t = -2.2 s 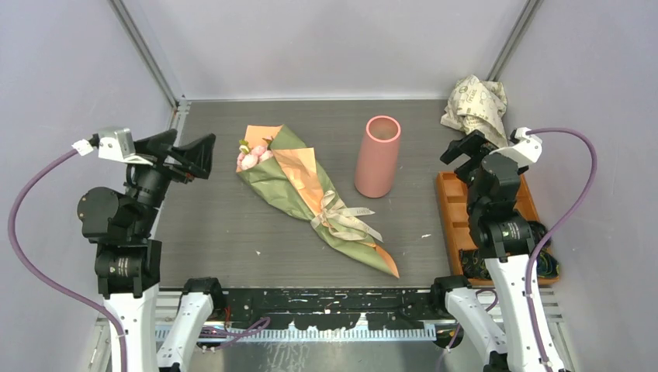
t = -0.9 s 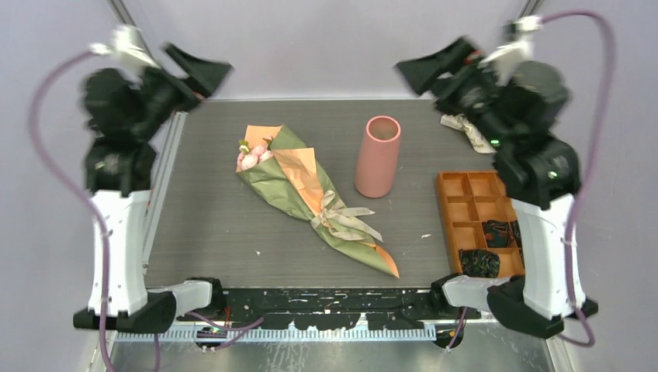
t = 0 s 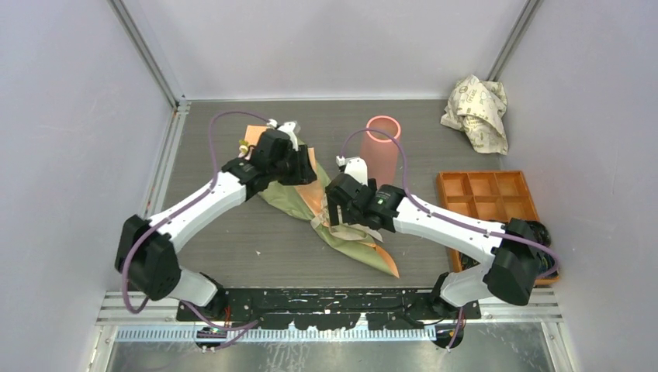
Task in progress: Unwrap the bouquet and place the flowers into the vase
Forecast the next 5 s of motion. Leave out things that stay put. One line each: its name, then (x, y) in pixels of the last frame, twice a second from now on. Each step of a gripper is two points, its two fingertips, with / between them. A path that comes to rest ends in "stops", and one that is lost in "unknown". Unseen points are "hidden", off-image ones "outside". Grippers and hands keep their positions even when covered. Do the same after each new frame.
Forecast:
flower bouquet in green and orange paper: (304, 192) (301, 193) (290, 191) (282, 187) (282, 186) (282, 186) (282, 186) (292, 184) stops
cream ribbon: (340, 218) (334, 220) (319, 219) (311, 214) (311, 214) (311, 214) (312, 214) (323, 214) (325, 213) (343, 198) (335, 207)
robot's left gripper: (304, 177)/(316, 177) (307, 198)/(315, 197) (293, 197)/(301, 197) (286, 190)/(293, 189) (285, 194)/(291, 193) (284, 194)/(291, 194) (285, 194)/(291, 194) (292, 196)/(298, 195) stops
robot's right gripper: (337, 214)/(364, 209) (337, 204)/(364, 202) (332, 214)/(355, 212) (319, 227)/(342, 222) (321, 209)/(345, 203) (313, 209)/(334, 204) (319, 206)/(319, 206) (332, 187)/(332, 187) (356, 179)/(356, 179) (409, 157)/(409, 157) (366, 181)/(366, 181)

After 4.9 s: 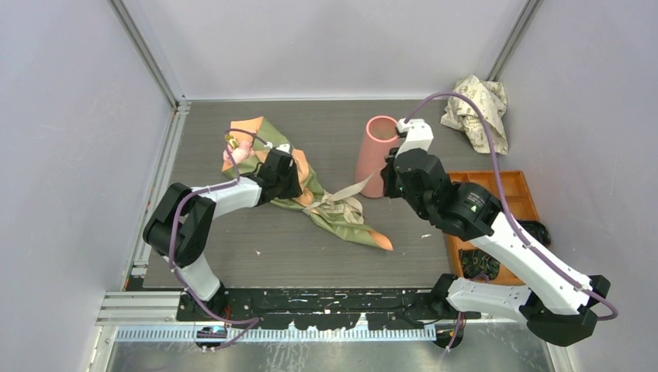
flower bouquet in green and orange paper: (293, 182) (288, 185) (285, 191) (286, 193) (286, 193) (286, 193) (284, 193) (280, 193) (252, 192) (296, 201) (301, 200)
cream ribbon: (338, 204) (319, 218) (314, 217) (316, 220) (317, 219) (317, 219) (318, 218) (309, 207) (273, 201) (309, 207) (299, 208)
robot's left gripper: (293, 193)/(299, 192) (285, 196)/(291, 196) (276, 185)/(285, 185) (287, 223)/(300, 225) (299, 231)/(312, 234) (300, 225)/(313, 227) (305, 223)/(315, 225) (303, 217)/(304, 217) (232, 201)/(234, 201) (209, 207)/(210, 206) (172, 208)/(175, 206)
robot's right gripper: (383, 172)/(383, 172) (312, 227)/(312, 227) (319, 170)/(319, 170) (312, 165)/(312, 165) (312, 162)/(312, 162) (312, 164)/(312, 164) (310, 166)/(310, 166) (321, 164)/(321, 164) (359, 162)/(359, 162) (410, 165)/(410, 165) (417, 175)/(417, 175)

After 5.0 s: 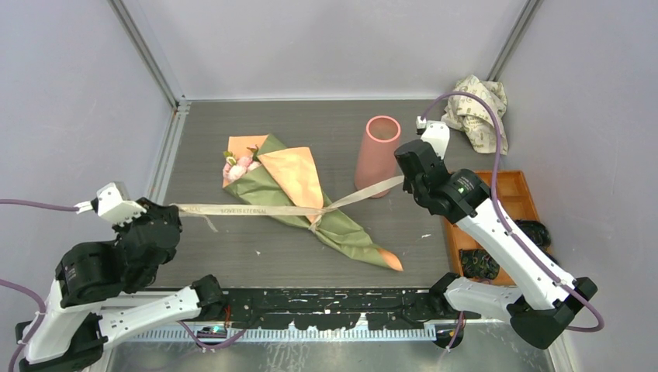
flower bouquet in green and orange paper: (301, 199) (301, 199) (301, 199) (301, 199) (294, 203) (289, 204) (287, 204) (293, 204) (302, 206) (312, 207) (315, 208)
cream ribbon: (298, 208) (307, 235) (307, 235) (313, 232) (314, 233) (312, 234) (311, 235) (308, 236) (304, 238) stops
robot's left gripper: (170, 209)/(176, 205) (227, 199)/(259, 194) (294, 213)/(321, 217) (314, 224)/(321, 225) (305, 225)/(305, 225) (299, 229)/(300, 229) (296, 225)/(297, 225) (286, 219)/(287, 219) (249, 219)/(251, 219) (284, 216)/(287, 216) (335, 237)/(337, 238)
robot's right gripper: (417, 176)/(417, 176) (388, 187)/(417, 189) (360, 199)/(386, 201) (357, 195)/(382, 197) (332, 202)/(354, 202) (308, 213)/(328, 211) (319, 229)/(323, 228) (322, 222)/(322, 222) (356, 226)/(356, 226) (350, 221)/(367, 221) (352, 215)/(372, 216)

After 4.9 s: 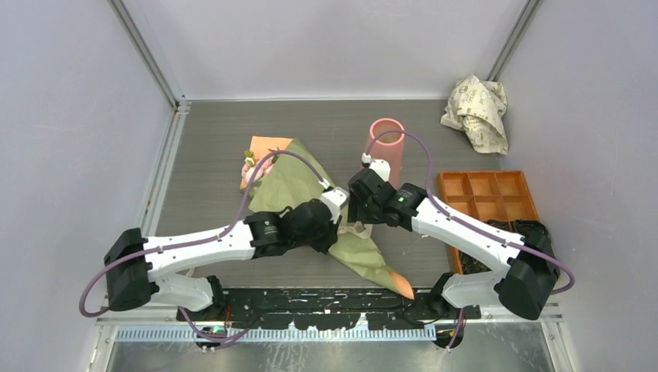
flower bouquet in green and orange paper: (315, 208) (315, 208) (315, 208) (315, 208) (315, 208) (315, 208) (312, 209) (296, 214) (291, 215) (288, 213) (292, 209)
cream ribbon: (299, 239) (299, 239) (299, 239) (299, 239) (299, 239) (299, 239) (300, 239) (306, 234) (298, 232) (289, 231) (287, 225)
robot's left gripper: (334, 236)/(336, 237) (326, 238)/(329, 239) (324, 238)/(324, 238) (299, 228)/(300, 228) (316, 240)/(327, 249) (320, 233)/(334, 246) (326, 237)/(326, 238) (295, 232)/(295, 232) (291, 232)/(292, 232) (285, 230)/(285, 230) (271, 223)/(272, 224)
robot's right gripper: (352, 215)/(371, 215) (357, 211)/(376, 213) (356, 216)/(375, 217) (343, 228)/(363, 228) (353, 218)/(374, 220) (358, 222)/(380, 224) (358, 224)/(378, 226) (336, 239)/(357, 237) (310, 243)/(329, 237) (318, 231)/(318, 230) (331, 225)/(331, 225)

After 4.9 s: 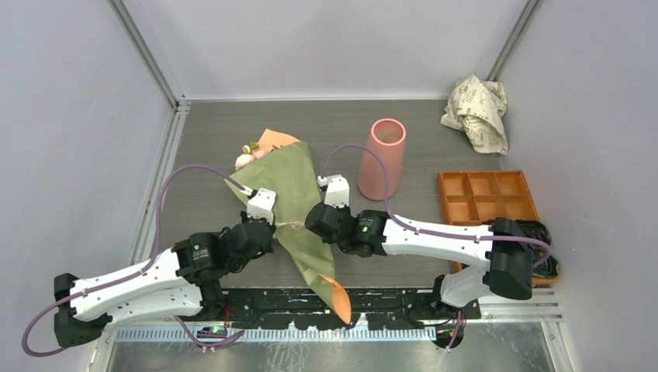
cream ribbon: (288, 226) (283, 221) (298, 244) (307, 246) (315, 248) (321, 248) (323, 246) (317, 242) (312, 239) (309, 235) (306, 233)
robot's left gripper: (273, 224)/(274, 225) (247, 210)/(248, 210) (206, 216)/(207, 215) (279, 221)/(285, 222) (317, 240)/(323, 245) (321, 250)/(331, 258) (323, 249)/(324, 250) (313, 233)/(314, 234) (309, 235)/(309, 236) (306, 234)/(306, 234) (296, 232)/(297, 232)
robot's right gripper: (329, 224)/(329, 224) (340, 228)/(340, 228) (367, 240)/(368, 240) (349, 230)/(369, 229) (365, 229)/(385, 231) (375, 225)/(396, 229) (374, 225)/(394, 229) (351, 236)/(372, 235) (331, 238)/(351, 236) (337, 232)/(348, 231) (348, 222)/(348, 222)

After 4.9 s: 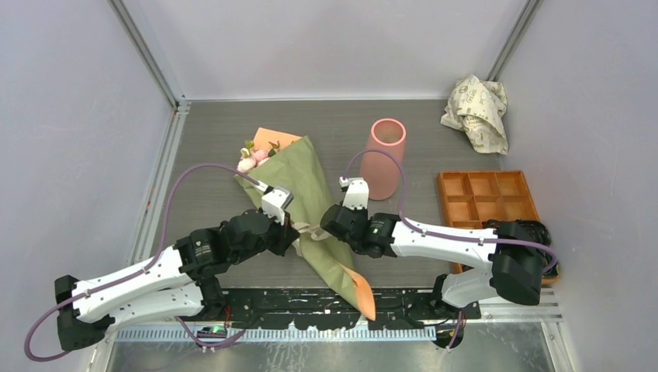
flower bouquet in green and orange paper: (301, 209) (290, 213) (285, 215) (285, 215) (285, 215) (285, 213) (293, 201) (306, 204) (308, 204) stops
cream ribbon: (307, 232) (294, 237) (286, 239) (282, 239) (281, 239) (267, 235) (260, 223) (275, 240) stops
robot's left gripper: (298, 232)/(299, 233) (272, 222)/(273, 223) (273, 227)/(274, 227) (276, 228)/(277, 228) (274, 228)/(275, 228) (245, 221)/(246, 220) (199, 222)/(200, 222) (187, 220)/(189, 219) (202, 214)/(205, 213) (198, 213)/(200, 212) (191, 215)/(193, 214)
robot's right gripper: (347, 223)/(347, 223) (361, 227)/(364, 227) (308, 238)/(319, 234) (295, 241)/(305, 236) (298, 232)/(298, 232) (325, 226)/(325, 226) (360, 231)/(360, 231) (378, 229)/(392, 232) (344, 224)/(364, 221) (303, 235)/(329, 228) (303, 219)/(328, 216)

